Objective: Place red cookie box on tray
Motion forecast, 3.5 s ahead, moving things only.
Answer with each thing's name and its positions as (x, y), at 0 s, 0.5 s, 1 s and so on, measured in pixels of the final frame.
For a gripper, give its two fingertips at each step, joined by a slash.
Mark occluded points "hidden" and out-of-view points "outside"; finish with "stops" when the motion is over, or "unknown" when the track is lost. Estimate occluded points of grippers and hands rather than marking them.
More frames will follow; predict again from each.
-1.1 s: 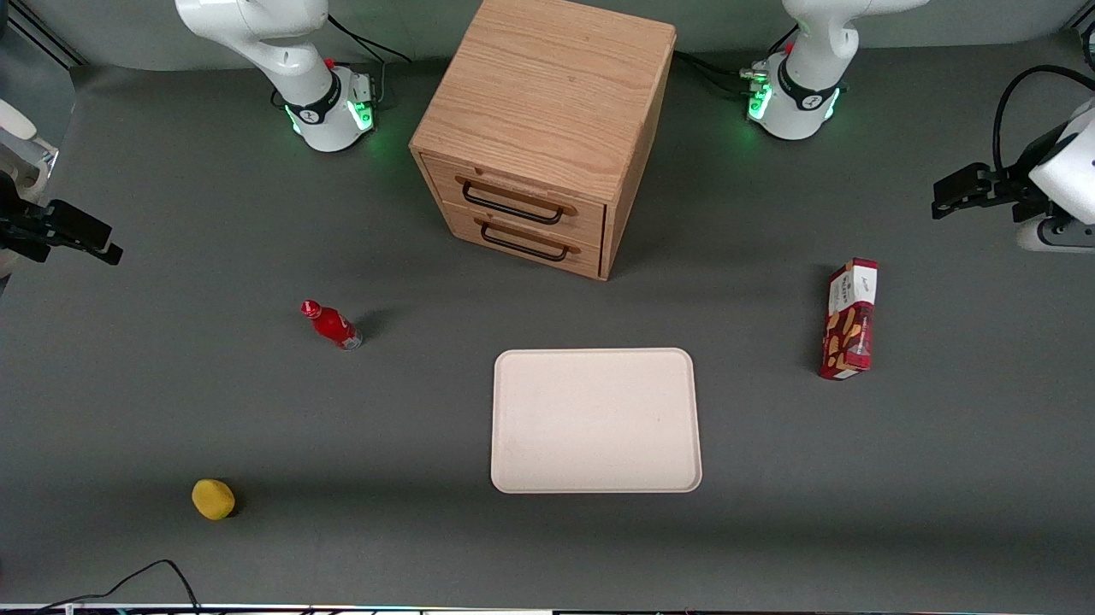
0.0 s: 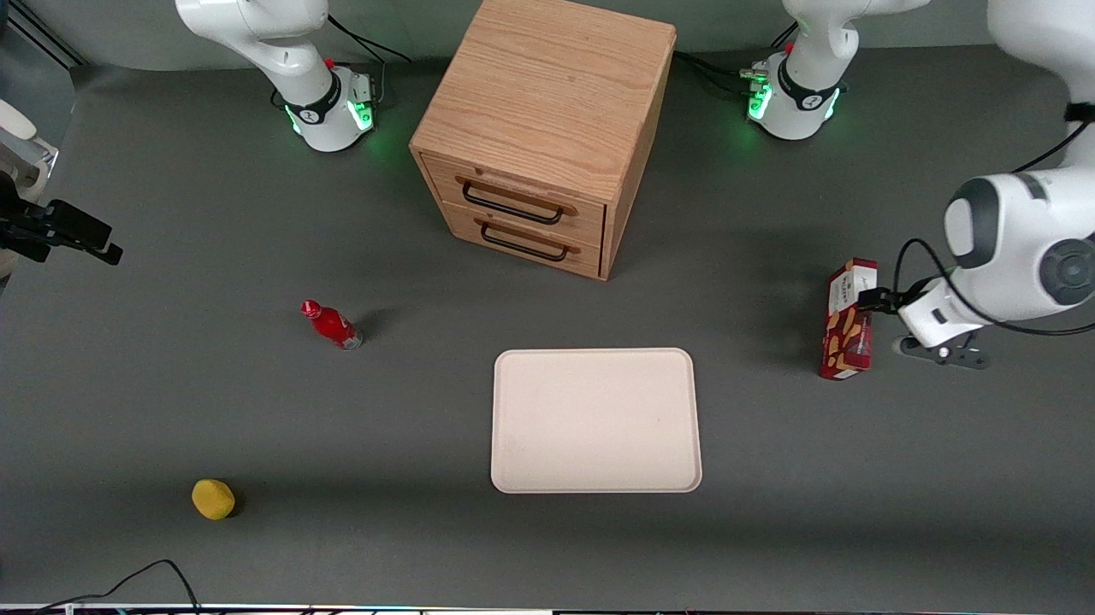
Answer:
red cookie box: (849, 319) (848, 320) (865, 327) (786, 355) (713, 382) (689, 403) stops
right gripper: (861, 296)/(864, 311) (844, 309)/(851, 325) (863, 316)/(869, 333) (778, 344)/(785, 361) (702, 370)/(710, 387) (677, 391)/(686, 407) (677, 390)/(688, 405) (722, 367)/(729, 386)

